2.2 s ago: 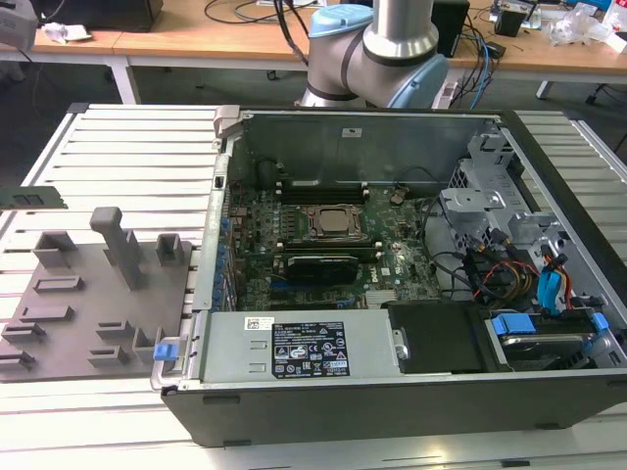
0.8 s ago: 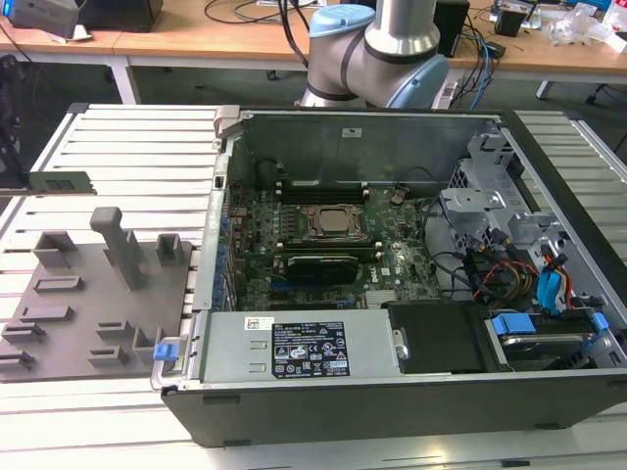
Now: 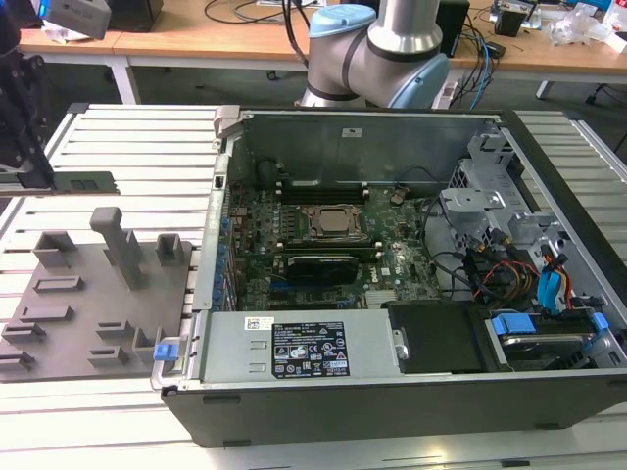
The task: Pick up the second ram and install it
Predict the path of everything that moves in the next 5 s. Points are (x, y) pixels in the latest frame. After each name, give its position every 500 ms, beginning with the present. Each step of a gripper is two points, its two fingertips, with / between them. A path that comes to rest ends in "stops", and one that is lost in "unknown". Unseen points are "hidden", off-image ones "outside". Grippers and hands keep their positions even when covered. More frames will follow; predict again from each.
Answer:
green RAM stick: (37, 183) (72, 183) (98, 183) (116, 183) (138, 183) (163, 183) (188, 183) (209, 183) (227, 183) (246, 183) (266, 183)
robot gripper: (37, 188)/(42, 183) (72, 188)/(76, 183) (97, 188)/(101, 183) (116, 188)/(119, 183) (138, 188)/(141, 183) (163, 187)/(165, 183) (187, 187)/(189, 182) (208, 187)/(209, 182) (226, 187)/(227, 182) (245, 187)/(246, 182) (266, 187)/(266, 182)

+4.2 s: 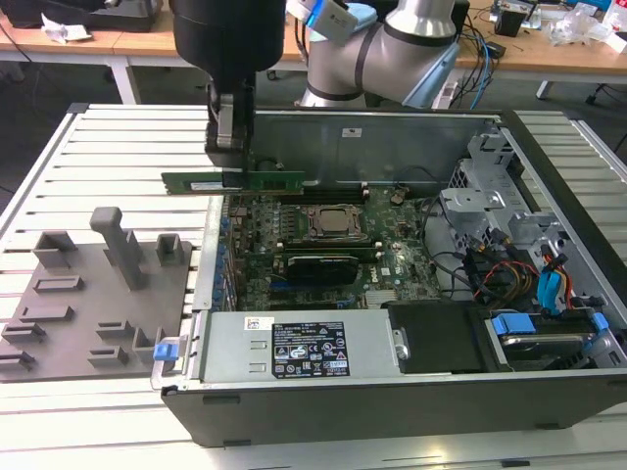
green RAM stick: (234, 183) (254, 183) (274, 183) (294, 183) (313, 183) (335, 183) (346, 183) (358, 183) (369, 183) (381, 182) (392, 181)
robot gripper: (233, 187)/(234, 182) (254, 187)/(254, 182) (274, 187)/(274, 182) (294, 187)/(294, 182) (315, 187)/(315, 182) (337, 187)/(336, 182) (348, 187)/(347, 182) (361, 187)/(360, 182) (372, 187)/(371, 182) (384, 186)/(382, 181) (395, 184)/(393, 180)

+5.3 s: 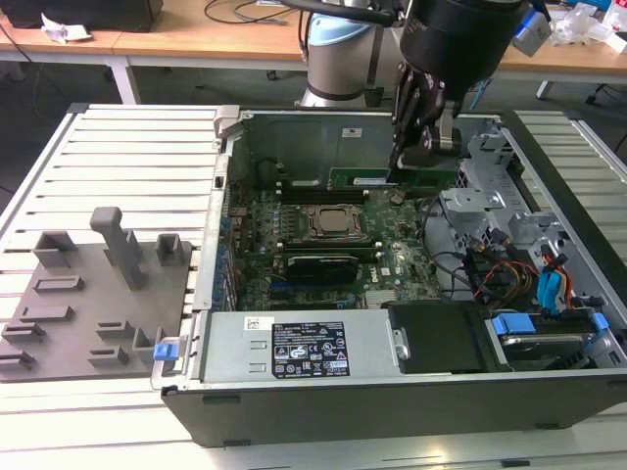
green RAM stick: (393, 179) (391, 178) (390, 178) (389, 177) (387, 171) (384, 168) (382, 168) (380, 170) stops
robot gripper: (396, 183)/(394, 178) (394, 182)/(392, 178) (393, 182)/(391, 177) (392, 181)/(390, 176) (389, 175)/(387, 170) (386, 172)/(384, 167) (384, 172)/(382, 167) (382, 173)/(380, 169) stops

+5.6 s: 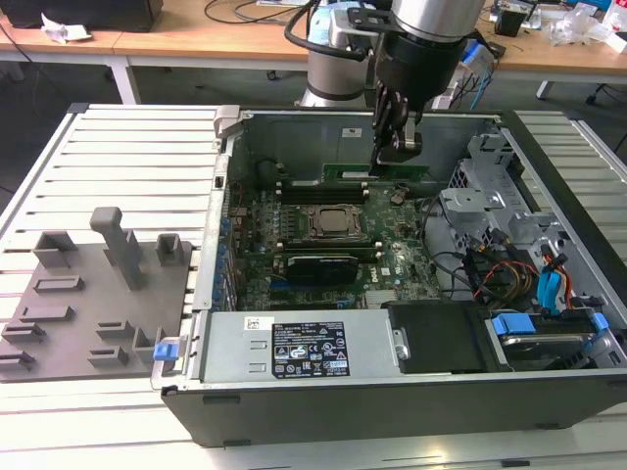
green RAM stick: (374, 172) (369, 180) (364, 188) (359, 193) (354, 197) (348, 202) (343, 207) (341, 211) (339, 215) (337, 220) (335, 224)
robot gripper: (376, 176)/(374, 171) (372, 184)/(370, 179) (367, 191)/(366, 187) (361, 196)/(361, 192) (356, 200)/(355, 196) (350, 205)/(349, 201) (344, 210)/(343, 206) (342, 214)/(341, 210) (340, 218)/(340, 214) (338, 222)/(338, 218) (336, 226)/(336, 222)

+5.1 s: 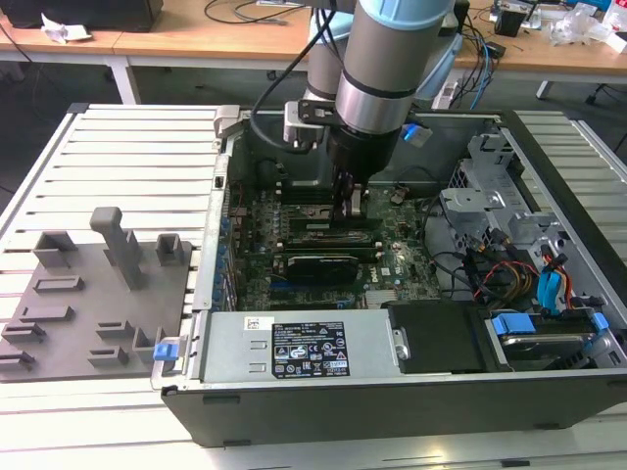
green RAM stick: (335, 225) (332, 230) (331, 233) (331, 236) stops
robot gripper: (336, 227)/(336, 223) (333, 232)/(333, 228) (332, 235)/(332, 231) (332, 238)/(332, 234) stops

